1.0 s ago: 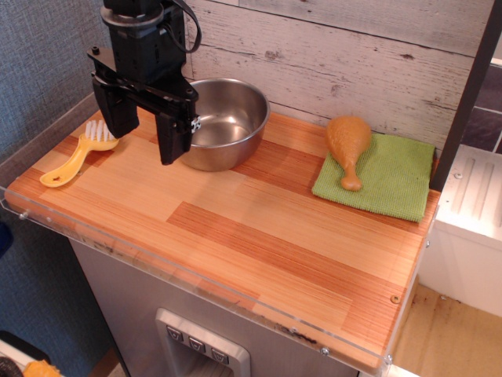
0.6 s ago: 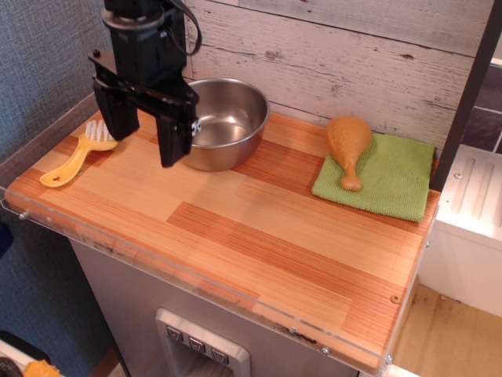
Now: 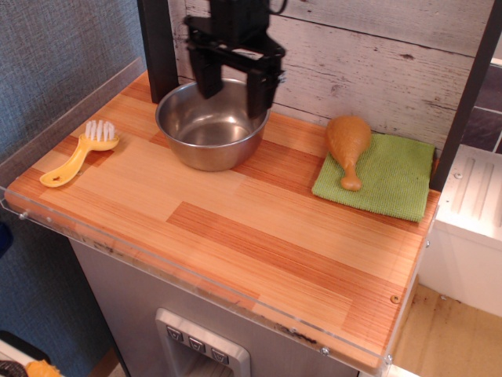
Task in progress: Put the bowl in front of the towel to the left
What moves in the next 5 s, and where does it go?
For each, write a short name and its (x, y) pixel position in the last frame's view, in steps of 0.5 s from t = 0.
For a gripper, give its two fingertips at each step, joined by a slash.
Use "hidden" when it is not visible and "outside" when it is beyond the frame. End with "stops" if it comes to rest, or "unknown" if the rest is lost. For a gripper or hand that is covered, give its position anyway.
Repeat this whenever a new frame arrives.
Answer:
steel bowl: (213, 124) (212, 124) (211, 123) (203, 120) (188, 117) (230, 140) (273, 203) (272, 214) (271, 225) stops
black robot gripper: (210, 94)/(256, 115) (224, 116)/(263, 137) (232, 133)/(263, 147) (239, 139)/(251, 146) (223, 122)/(234, 129) (270, 158)/(283, 167) (311, 240)/(323, 249) (306, 253)/(322, 269) (301, 267)/(322, 290) (238, 177)/(289, 212) (133, 97)/(182, 119)

